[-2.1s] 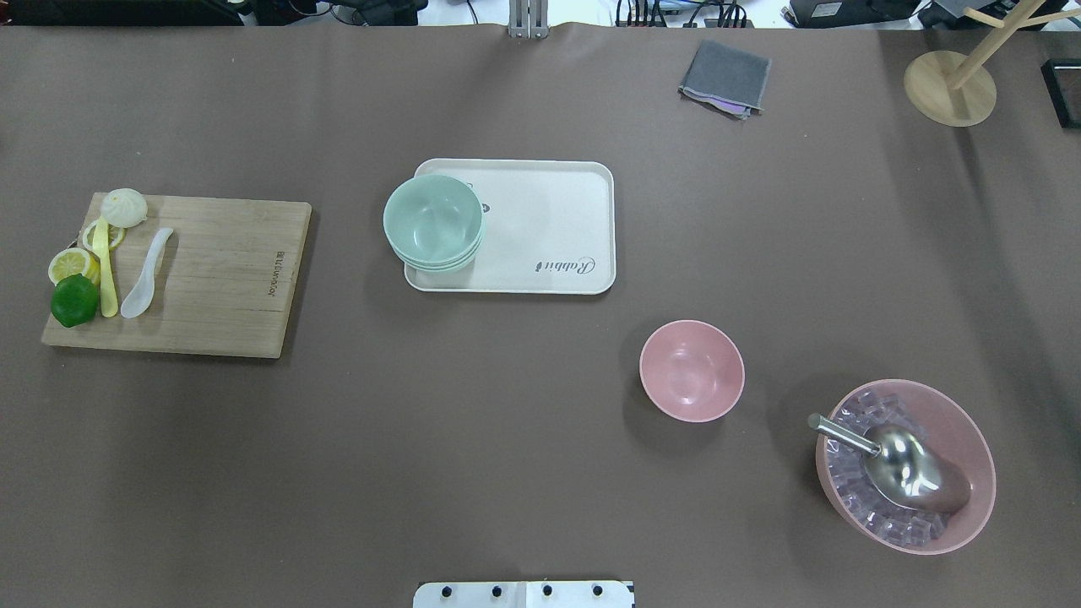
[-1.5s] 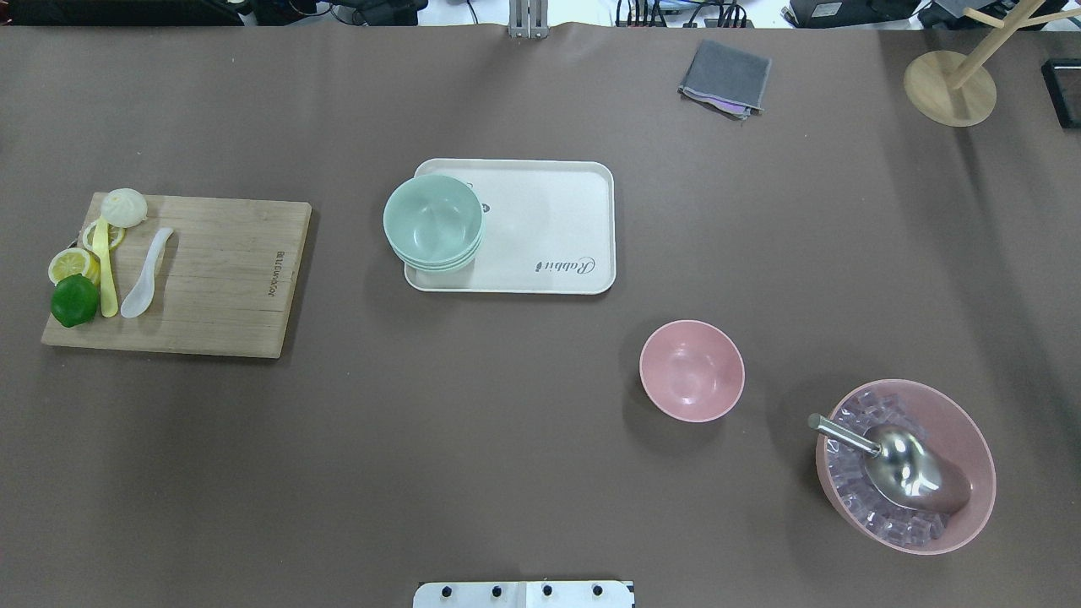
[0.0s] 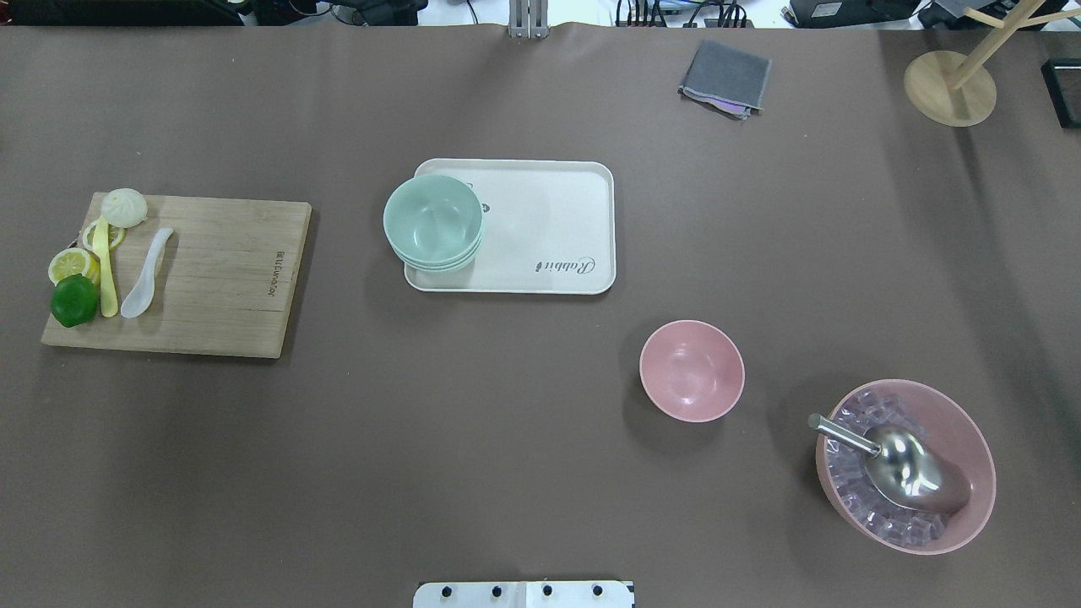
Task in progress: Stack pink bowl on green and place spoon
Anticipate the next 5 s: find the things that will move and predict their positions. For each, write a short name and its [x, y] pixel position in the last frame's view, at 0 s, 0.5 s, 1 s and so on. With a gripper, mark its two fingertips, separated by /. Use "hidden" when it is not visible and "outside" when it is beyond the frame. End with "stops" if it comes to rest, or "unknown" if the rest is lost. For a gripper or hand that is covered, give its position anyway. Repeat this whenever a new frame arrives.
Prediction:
small pink bowl: [691, 370] [691, 370] [691, 370] [691, 370] [691, 370] [691, 370] [691, 370] [691, 370] [687, 363] [676, 340] [668, 309]
robot's left gripper: outside outside outside outside outside outside outside [6, 150]/[64, 144] [23, 149]/[82, 141] [27, 150]/[85, 143] [53, 154]/[111, 145]
robot's right gripper: outside outside outside [1000, 140]/[1053, 133] [835, 152]/[886, 148] [745, 198]/[792, 191] [693, 260]/[738, 250] [681, 309]/[725, 297] [691, 331]/[715, 324] [714, 335]/[716, 335] [711, 325]/[713, 325]

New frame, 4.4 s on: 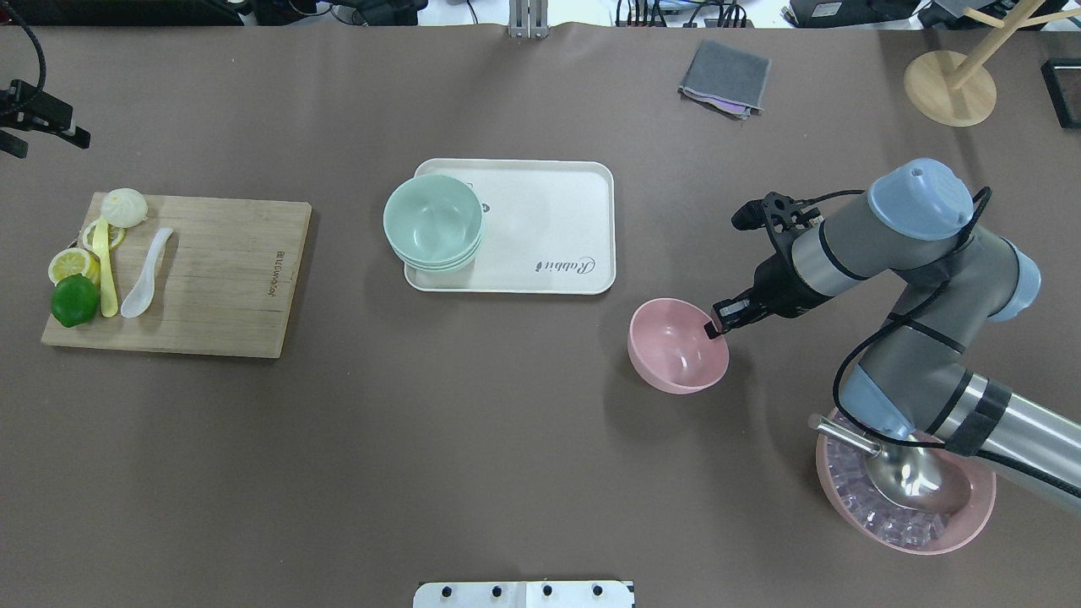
small pink bowl: [677, 346] [670, 315] [662, 285] [651, 252] [636, 218] [618, 183] [600, 163] [594, 158] [590, 158] [585, 156] [567, 157]
robot's left gripper: [27, 150]/[85, 142] [38, 151]/[96, 142] [106, 177]/[164, 173] [120, 203]/[177, 203] [118, 224]/[172, 226] [128, 244]/[176, 246] [129, 254]/[169, 257] [139, 258]/[168, 260] [151, 262]/[165, 262] [160, 258]/[170, 259] [155, 237]/[165, 237]
robot's right gripper: [711, 334]/[713, 333] [712, 332]/[714, 332] [705, 291]/[708, 291] [687, 247]/[689, 248] [672, 214]/[674, 215] [659, 193]/[661, 194] [645, 178]/[647, 179] [639, 175]/[641, 176] [637, 176]/[639, 177] [634, 175]/[636, 176] [599, 180]/[601, 182]

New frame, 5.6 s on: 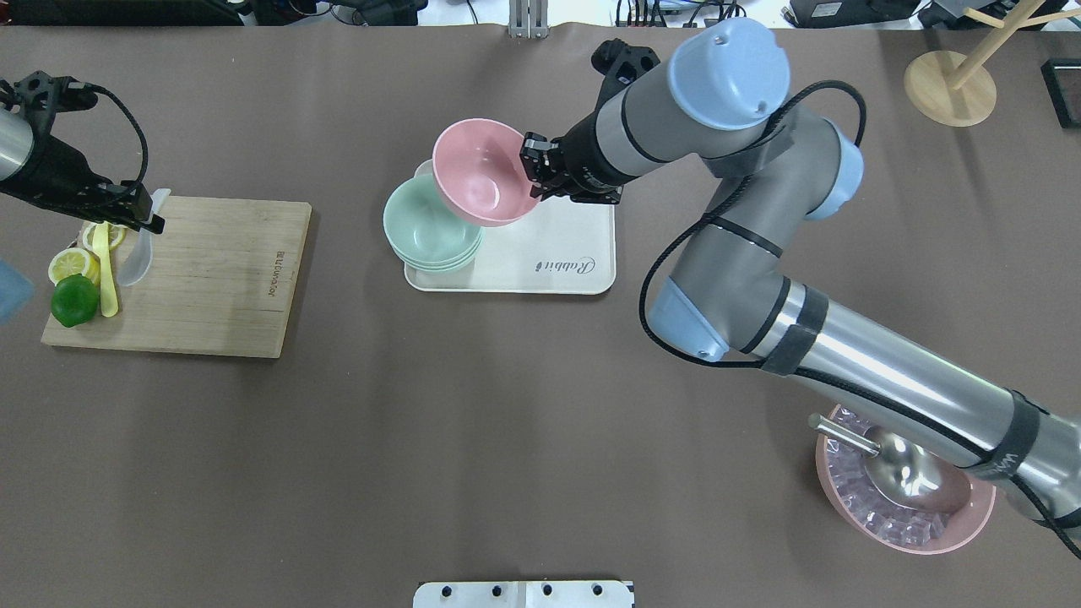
small pink bowl: [486, 172] [440, 185] [434, 191] [431, 197] [423, 197] [421, 196] [422, 196] [424, 198] [428, 206] [432, 218] [432, 218]
white soup spoon: [142, 241] [142, 241] [142, 241] [142, 241] [142, 241] [142, 241] [142, 241] [144, 241] [159, 231] [206, 206] [338, 173]
robot's left gripper: [151, 226]/[161, 226] [151, 226]/[161, 226] [150, 226]/[160, 226] [150, 227]/[160, 226] [149, 228]/[159, 227] [150, 228]/[160, 228] [150, 227]/[160, 227] [152, 228]/[161, 228] [153, 226]/[163, 226] [209, 187]/[219, 185] [343, 152]/[353, 149]
robot's right gripper: [511, 192]/[513, 193] [486, 201]/[489, 202] [483, 208]/[486, 209] [481, 213]/[484, 214] [473, 212]/[475, 213] [469, 211]/[472, 212] [470, 212]/[473, 213] [475, 214]/[477, 215] [461, 207]/[490, 218] [462, 187]/[522, 212] [529, 174]/[587, 198]

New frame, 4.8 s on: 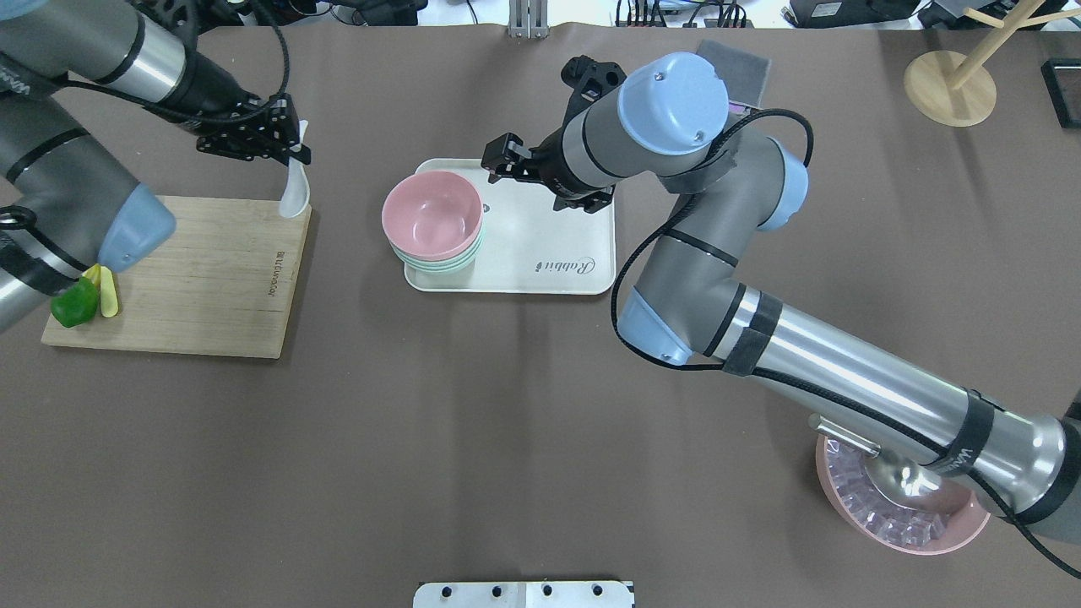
white soup spoon: [296, 176] [393, 169] [418, 174] [425, 193] [429, 204] stops
robot's left gripper: [299, 161]/[309, 158] [397, 150]/[408, 147] [411, 152]/[427, 148] [356, 162]/[407, 147] [179, 93]/[235, 79] outside/[34, 83] outside outside outside outside outside
robot's right gripper: [497, 178]/[555, 203] [577, 166]/[634, 189] [606, 156]/[662, 180] [637, 141]/[692, 168] [737, 154]/[794, 173] [906, 193]/[973, 188] outside outside outside stops

